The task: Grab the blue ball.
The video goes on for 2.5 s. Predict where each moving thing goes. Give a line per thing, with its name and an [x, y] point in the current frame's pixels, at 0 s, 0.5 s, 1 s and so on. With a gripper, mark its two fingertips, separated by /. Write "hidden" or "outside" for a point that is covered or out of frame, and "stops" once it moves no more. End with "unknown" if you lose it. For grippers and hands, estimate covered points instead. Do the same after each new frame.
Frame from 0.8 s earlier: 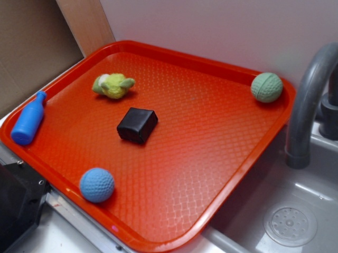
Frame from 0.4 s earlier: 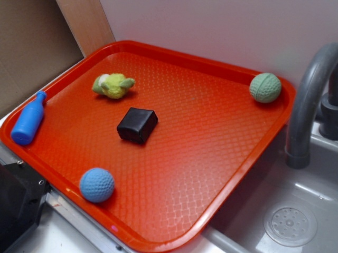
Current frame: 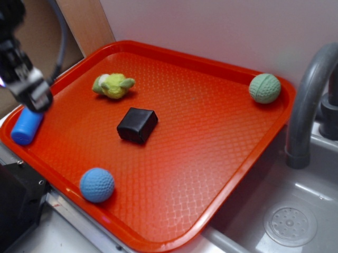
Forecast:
blue ball: [97, 185] [97, 185] [108, 188] [114, 188] [112, 169] [64, 50]
robot's right gripper: [18, 82]/[45, 100] [66, 149]/[89, 173] [97, 176]/[112, 202] [122, 179]/[136, 195] [111, 138]/[120, 152] [45, 15]/[62, 22]

